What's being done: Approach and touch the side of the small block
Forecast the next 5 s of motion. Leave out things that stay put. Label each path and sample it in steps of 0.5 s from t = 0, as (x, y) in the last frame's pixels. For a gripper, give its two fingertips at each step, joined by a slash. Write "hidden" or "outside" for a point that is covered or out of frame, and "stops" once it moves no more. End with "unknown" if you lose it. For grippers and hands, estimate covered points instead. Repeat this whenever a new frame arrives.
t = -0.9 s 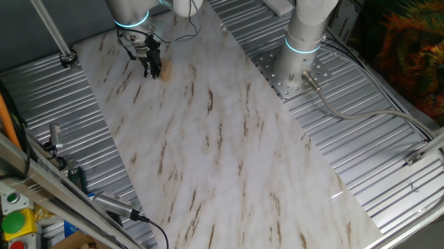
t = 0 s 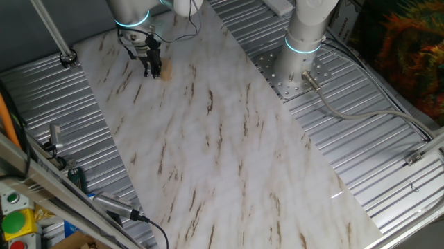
gripper: (159, 80)/(159, 80) (159, 79)/(159, 79) (160, 79)/(160, 79) (159, 79)/(159, 79) (159, 80)/(159, 80) (159, 81)/(159, 81) (159, 86)/(159, 86) (161, 90)/(161, 90) (165, 90)/(165, 90) stops

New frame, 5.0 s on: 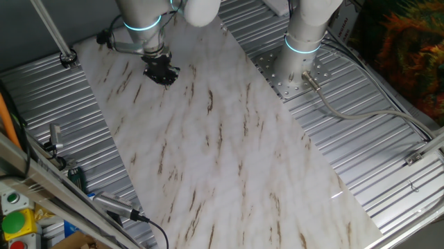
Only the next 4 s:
gripper: (168, 89)/(168, 89) (169, 88)/(169, 88) (170, 87)/(170, 87) (175, 89)/(175, 89) (186, 89)/(186, 89) (197, 95)/(197, 95) stops

